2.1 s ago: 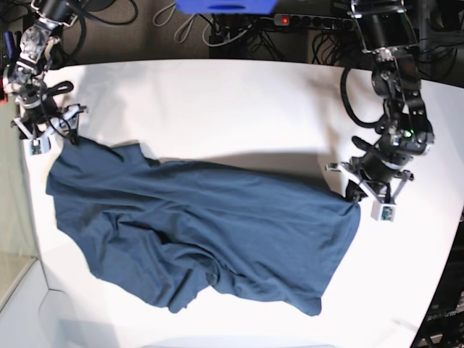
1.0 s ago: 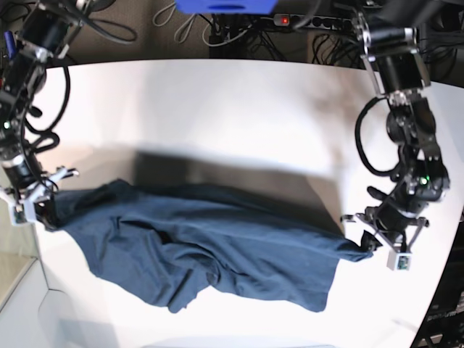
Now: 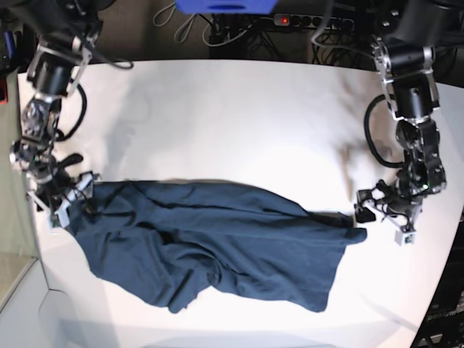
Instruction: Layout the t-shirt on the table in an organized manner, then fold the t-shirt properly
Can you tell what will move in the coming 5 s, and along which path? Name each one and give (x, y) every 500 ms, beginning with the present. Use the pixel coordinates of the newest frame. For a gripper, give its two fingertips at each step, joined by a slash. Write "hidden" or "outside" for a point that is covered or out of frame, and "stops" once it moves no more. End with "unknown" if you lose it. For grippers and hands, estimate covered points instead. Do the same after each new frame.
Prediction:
blue t-shirt: (203, 241) (203, 241) (203, 241) (203, 241) (203, 241) (203, 241) (203, 241) (203, 240) (202, 240) (202, 239) (205, 228)
robot's left gripper: (383, 216)/(356, 219) (382, 208)/(355, 211) (383, 205)/(356, 208) (372, 218)/(344, 220) (345, 249)/(318, 252) (376, 252)/(347, 254) (372, 242)/(346, 248) (354, 240)/(327, 243) (346, 245)/(340, 245) (338, 251)/(337, 251) (371, 182)/(370, 182)
robot's right gripper: (97, 213)/(73, 219) (138, 195)/(113, 201) (127, 205)/(117, 207) (114, 227)/(113, 227) (117, 217)/(115, 218) (117, 216)/(115, 217) (119, 207)/(118, 207) (115, 201)/(114, 202) (113, 198)/(111, 198) (108, 200)/(106, 201) (97, 169)/(96, 170)

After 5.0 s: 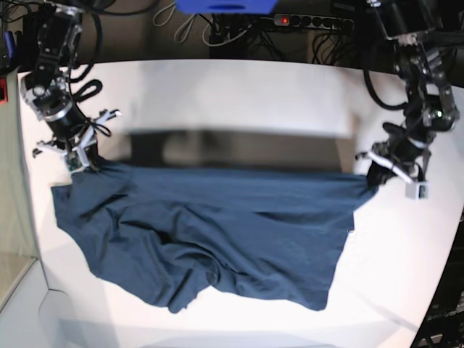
blue t-shirt: (205, 228) (210, 203) (208, 190) (208, 186) (211, 183) (211, 183) (210, 183) (210, 181) (215, 173) (226, 167) (237, 162)
robot's left gripper: (371, 182)/(370, 182) (367, 133)/(366, 133) (367, 133)/(366, 133) (365, 108)/(364, 108) (375, 98)/(358, 97) (385, 141)/(366, 136) (333, 143)/(333, 143) (332, 139)/(332, 139) (345, 118)/(345, 118) (380, 129)/(379, 129) (368, 138)/(368, 138)
robot's right gripper: (97, 169)/(96, 170) (100, 122)/(98, 123) (116, 83)/(115, 84) (119, 80)/(117, 80) (126, 66)/(107, 77) (74, 113)/(70, 115) (84, 110)/(83, 110) (112, 65)/(111, 65) (92, 114)/(91, 115) (102, 136)/(101, 136) (93, 107)/(92, 107)

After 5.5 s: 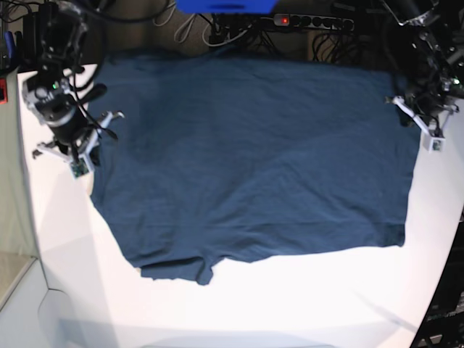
blue t-shirt: (248, 156) (246, 155) (245, 154) (244, 153) (244, 153) (243, 152) (239, 148) stops
robot's left gripper: (403, 125)/(403, 125) (392, 195)/(392, 195) (383, 184)/(382, 184) (382, 175)/(382, 175) (393, 207)/(393, 207) (368, 239)/(368, 239) (386, 205)/(386, 205) (393, 209)/(392, 209) (359, 242)/(350, 245) (390, 255)/(381, 258) (381, 180)/(370, 180)
robot's right gripper: (98, 167)/(97, 167) (129, 218)/(128, 218) (117, 224)/(117, 224) (101, 194)/(100, 194) (100, 192)/(100, 192) (102, 189)/(101, 189) (88, 182)/(87, 182) (88, 180)/(87, 180) (92, 177)/(91, 177) (92, 184)/(91, 185) (112, 221)/(112, 221)

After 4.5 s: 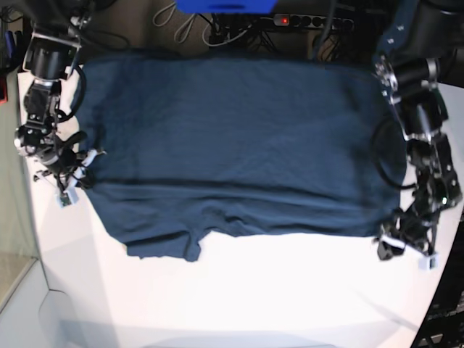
blue t-shirt: (235, 147) (236, 147) (239, 148) (239, 150) (238, 151) (236, 158) (234, 167) (233, 170) stops
robot's left gripper: (390, 255)/(381, 258) (381, 180)/(370, 180) (399, 144)/(389, 145) (392, 132)/(382, 134) (401, 122)/(390, 122) (398, 148)/(389, 150) (387, 187)/(378, 190) (399, 142)/(389, 144) (399, 151)/(390, 154) (427, 176)/(416, 178) (367, 237)/(358, 239)
robot's right gripper: (92, 184)/(91, 185) (112, 221)/(112, 221) (134, 223)/(133, 223) (86, 272)/(85, 272) (112, 171)/(111, 171) (121, 175)/(120, 175) (121, 211)/(120, 212) (101, 187)/(100, 187) (116, 162)/(116, 162) (102, 168)/(102, 169) (105, 163)/(104, 164)

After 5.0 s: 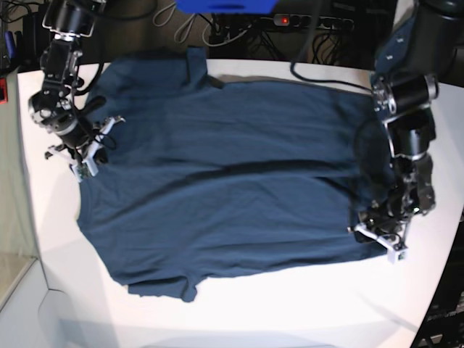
blue t-shirt: (235, 173) (235, 173) (238, 173) (237, 173) (237, 173) (238, 173) (240, 172) (247, 169) (252, 166) stops
robot's left gripper: (367, 237)/(358, 239) (367, 236)/(357, 237) (400, 266)/(387, 268) (374, 228)/(362, 229) (379, 244)/(367, 245) (407, 240)/(395, 245) (393, 161)/(382, 165) (413, 118)/(403, 123) (411, 119)/(400, 123) (427, 117)/(416, 122) (424, 106)/(413, 112)
robot's right gripper: (105, 163)/(104, 164) (104, 158)/(104, 159) (100, 157)/(99, 158) (100, 157)/(99, 157) (101, 152)/(101, 152) (98, 168)/(97, 169) (87, 161)/(86, 161) (84, 165)/(84, 166) (84, 189)/(83, 190) (140, 256)/(140, 257) (141, 229)/(140, 229)

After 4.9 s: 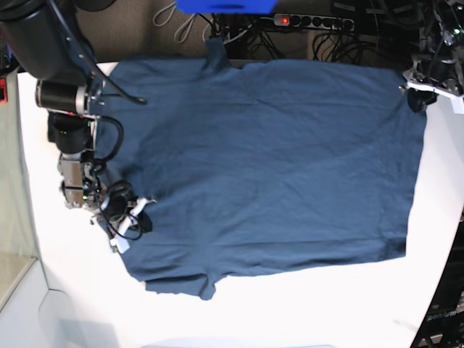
blue t-shirt: (252, 166) (242, 167) (238, 168) (235, 170) (232, 178) (234, 179) stops
robot's left gripper: (424, 105)/(413, 110) (422, 109)/(411, 114) (424, 109)/(413, 115) (424, 115)/(413, 120) (424, 115)/(413, 121) (388, 123)/(377, 127) (396, 135)/(387, 140) (396, 145)/(386, 151) (420, 123)/(408, 128) (426, 113)/(401, 113) (424, 111)/(401, 114)
robot's right gripper: (149, 230)/(148, 230) (115, 233)/(114, 233) (102, 263)/(102, 263) (167, 196)/(166, 197) (159, 218)/(158, 219) (164, 222)/(163, 222) (119, 219)/(118, 219) (100, 168)/(99, 169) (100, 147)/(99, 147) (83, 121)/(62, 126) (78, 112)/(58, 116)

